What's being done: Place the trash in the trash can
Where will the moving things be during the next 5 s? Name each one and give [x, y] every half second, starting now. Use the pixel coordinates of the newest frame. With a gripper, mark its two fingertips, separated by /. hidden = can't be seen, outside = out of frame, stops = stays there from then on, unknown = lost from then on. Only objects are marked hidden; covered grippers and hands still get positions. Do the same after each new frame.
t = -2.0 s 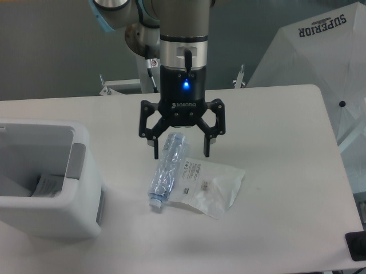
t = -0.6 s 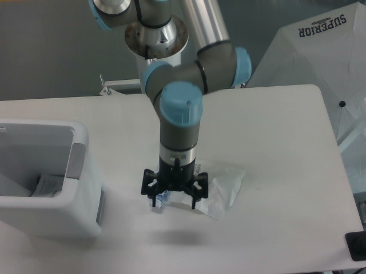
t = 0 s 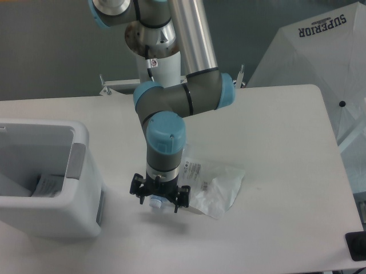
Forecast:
clear plastic bottle: [168, 170] [168, 170] [168, 170] [168, 170] [168, 170] [171, 170] [187, 170] [202, 171] [163, 162] [107, 159] [51, 156]
gripper: [175, 209]/[144, 201] [170, 210]/[140, 202] [168, 210]/[141, 202] [164, 208]/[144, 203] [162, 208]/[147, 204] [160, 209]/[149, 205] [179, 209]/[169, 207] [230, 207]/[213, 207] [158, 190]/[138, 188] [80, 158]/[56, 153] outside

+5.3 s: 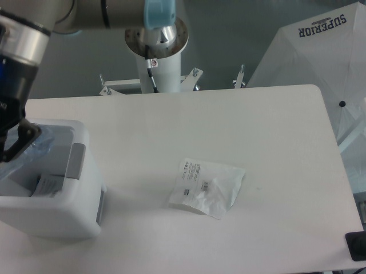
clear plastic bottle: [20, 155] [24, 159] [30, 173] [48, 177] [56, 178] stops
gripper: outside outside [0, 195]/outside [48, 182]/outside [200, 174]/[158, 176] [226, 181]/[194, 194] [217, 195]/[188, 208] [213, 199]/[185, 211] [212, 197]/[184, 209] [210, 196]/[185, 207] [198, 199]/[194, 201]

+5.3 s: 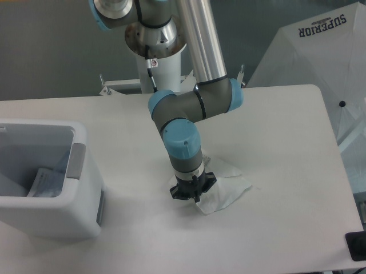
white plastic bag: [212, 184] [214, 193] [200, 196] [138, 167] [47, 162] [13, 166] [19, 162] [27, 169] [36, 177] [39, 180] [35, 178]
gripper: [197, 199]/[197, 199] [204, 198]/[204, 198] [191, 194]/[191, 194] [126, 141]/[126, 141] [22, 125]/[22, 125] outside outside [5, 152]/[5, 152] [18, 163]/[18, 163] [27, 166]/[27, 166] [54, 163]/[5, 157]

